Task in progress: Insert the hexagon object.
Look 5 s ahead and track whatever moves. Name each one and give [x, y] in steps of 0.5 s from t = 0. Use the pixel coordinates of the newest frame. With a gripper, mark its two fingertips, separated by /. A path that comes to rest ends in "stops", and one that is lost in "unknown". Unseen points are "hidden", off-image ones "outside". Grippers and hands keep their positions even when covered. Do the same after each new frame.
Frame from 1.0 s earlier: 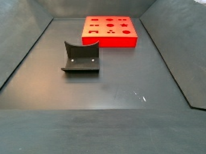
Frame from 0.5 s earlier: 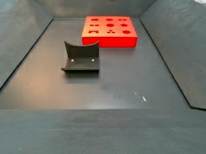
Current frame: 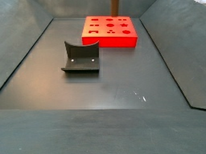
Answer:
brown hexagonal peg: [115, 4] [122, 9] [123, 10] [126, 14] [127, 16] [128, 18] stops
robot gripper: outside [117, 3]/[128, 4] [119, 4]/[129, 6] [122, 9]/[132, 10] [123, 11]/[133, 13] [124, 13]/[134, 15] [124, 14]/[133, 16] stops

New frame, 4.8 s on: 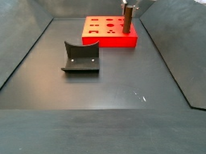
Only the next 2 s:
brown hexagonal peg: [128, 20] [127, 20] [128, 19] [127, 23] [126, 27]
robot gripper: [124, 14]/[134, 16] [123, 15]/[134, 16] [124, 14]/[134, 16] [123, 19]/[132, 21] [122, 24]/[131, 26]

